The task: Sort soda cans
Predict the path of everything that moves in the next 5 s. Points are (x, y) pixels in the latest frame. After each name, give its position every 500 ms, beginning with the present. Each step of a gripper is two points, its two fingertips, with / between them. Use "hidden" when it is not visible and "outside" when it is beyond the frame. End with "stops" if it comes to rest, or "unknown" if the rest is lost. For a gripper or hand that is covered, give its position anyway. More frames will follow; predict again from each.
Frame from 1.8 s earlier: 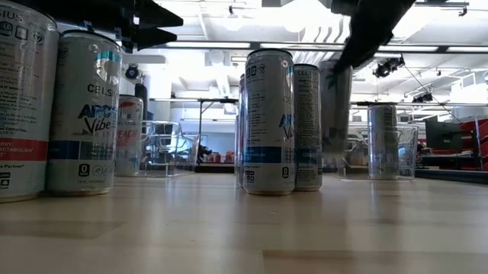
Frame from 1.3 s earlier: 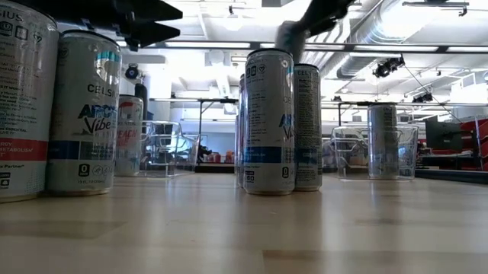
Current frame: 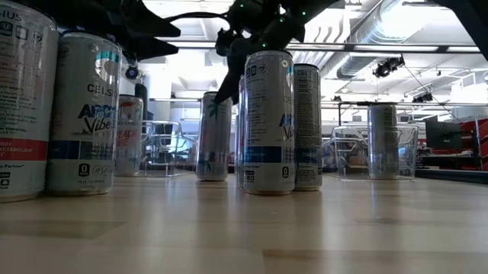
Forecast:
white Peach Vibe can: (214, 136) (215, 137) (215, 137) (215, 137) (215, 137) (215, 137) (212, 134) (208, 130) (201, 79) (169, 101) (158, 117)
robot's left gripper: (179, 50)/(181, 34) (180, 48)/(176, 33) (175, 50)/(169, 41) (201, 33)/(196, 19) (212, 86)/(209, 80) (220, 106)/(217, 104) (224, 124)/(226, 120) (216, 109)/(225, 108) (203, 63)/(214, 61) (168, 85)/(182, 81) (160, 103)/(175, 98)
robot's right gripper: (219, 99)/(222, 107) (233, 62)/(235, 72) (287, 58)/(293, 63) (315, 8)/(317, 26) (318, 19)/(319, 38) (318, 19)/(319, 39) (314, 29)/(316, 47) (312, 31)/(314, 48) (312, 35)/(314, 50) (312, 28)/(314, 44) (312, 26)/(314, 43)

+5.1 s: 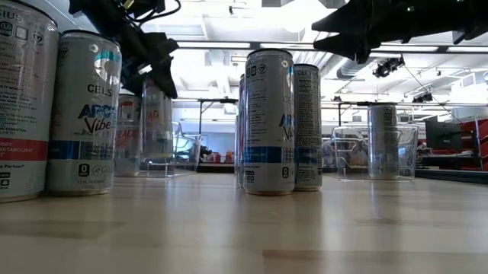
white Peach Vibe can: (157, 119) (161, 123) (160, 123) (154, 124) (158, 134) stops
robot's left gripper: (160, 104)/(175, 98) (159, 111)/(175, 107) (158, 113)/(173, 109) (156, 104)/(170, 98) (157, 101)/(170, 96) (165, 93)/(174, 92) (166, 98)/(170, 98) (167, 103)/(169, 104) (166, 105)/(167, 105) (167, 104)/(167, 105) (167, 101)/(167, 101)
robot's right gripper: (312, 27)/(314, 44) (312, 31)/(314, 49) (313, 34)/(314, 51) (313, 34)/(314, 51) (313, 34)/(314, 51) (313, 35)/(315, 52) (313, 35)/(315, 52) (313, 38)/(315, 54) (313, 39)/(315, 55) stops

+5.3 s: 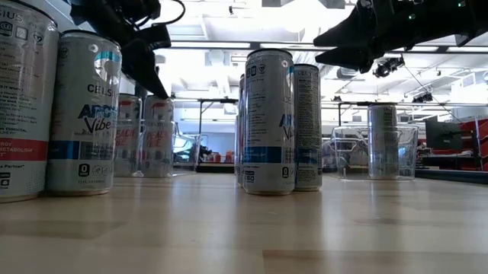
white Peach Vibe can: (157, 136) (159, 137) (162, 137) (162, 137) (162, 137) (159, 136) (155, 135) (149, 134) stops
robot's left gripper: (167, 101)/(165, 99) (165, 102)/(165, 100) (168, 100)/(168, 97) (170, 97)/(168, 97) (171, 112)/(170, 111) (172, 111)/(168, 109) (169, 108)/(163, 104) (166, 107)/(155, 103) (165, 108)/(155, 102) (162, 87)/(151, 79) (98, 81)/(84, 74)

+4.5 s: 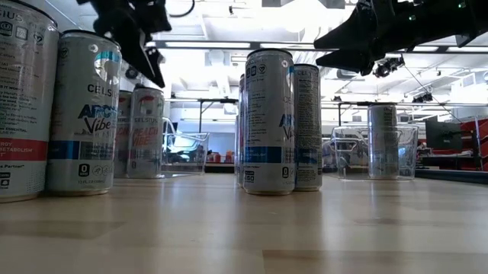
white Peach Vibe can: (146, 133) (146, 133) (146, 133) (146, 133) (147, 133) (152, 134) (159, 135) (165, 135) stops
white Peach Vibe can: (118, 134) (118, 134) (118, 134) (118, 134) (119, 133) (123, 134) (129, 134) stops
clear plastic bin: (152, 149) (152, 149) (152, 149) (152, 149) (153, 149) (155, 149) (153, 149) (146, 148) stops
robot's left gripper: (162, 87)/(151, 79) (98, 81)/(84, 74) (78, 111)/(63, 113) (90, 118)/(80, 120) (89, 127)/(83, 129) (109, 126)/(107, 126) (118, 124)/(118, 124) (123, 121)/(123, 120) (108, 103)/(105, 99) (103, 124)/(99, 125) (108, 124)/(107, 124)

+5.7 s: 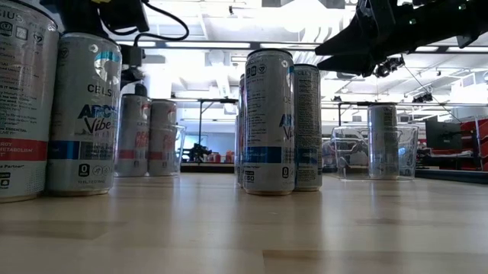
white Peach Vibe can: (162, 138) (171, 137) (181, 136) (182, 136) (182, 136) (182, 136) (187, 135) stops
white Peach Vibe can: (133, 135) (142, 135) (150, 135) (151, 135) (151, 135) (151, 135) (155, 135) (159, 135) stops
clear plastic bin: (142, 150) (151, 149) (160, 149) (162, 148) (162, 148) (162, 148) (165, 148) (172, 149) stops
robot's left gripper: (114, 123)/(113, 123) (125, 119)/(125, 119) (128, 118)/(122, 118) (126, 90)/(125, 92) (119, 98)/(119, 98) (110, 133)/(110, 133) (137, 140)/(137, 140) (161, 136)/(161, 136) (167, 96)/(167, 96) (174, 99)/(174, 99) (178, 97)/(178, 97)
robot's right gripper: (315, 52)/(318, 66) (315, 52)/(318, 66) (315, 52)/(318, 66) (316, 53)/(318, 66) (316, 55)/(318, 67) (316, 56)/(318, 68) (316, 56)/(318, 68) (316, 56)/(318, 68) (306, 42)/(317, 54) (278, 78)/(289, 83) (255, 103)/(263, 106)

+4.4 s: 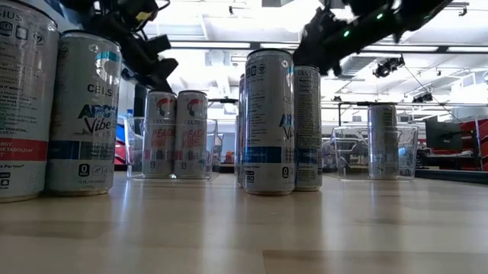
white slim soda can: hidden hidden hidden hidden hidden hidden (271, 1) (267, 2) (269, 4) (282, 8) (294, 11)
robot's left gripper: (172, 97)/(172, 97) (177, 97)/(177, 97) (179, 97)/(179, 97) (184, 95)/(184, 95) (212, 43)/(213, 42) outside outside outside (298, 1)/outside (307, 21)/(305, 5) (291, 45)/(302, 43)
robot's right gripper: (282, 69)/(293, 76) (256, 96)/(263, 99) (265, 118)/(274, 120) (263, 115)/(270, 118) (304, 21)/(297, 29) outside outside outside outside outside outside

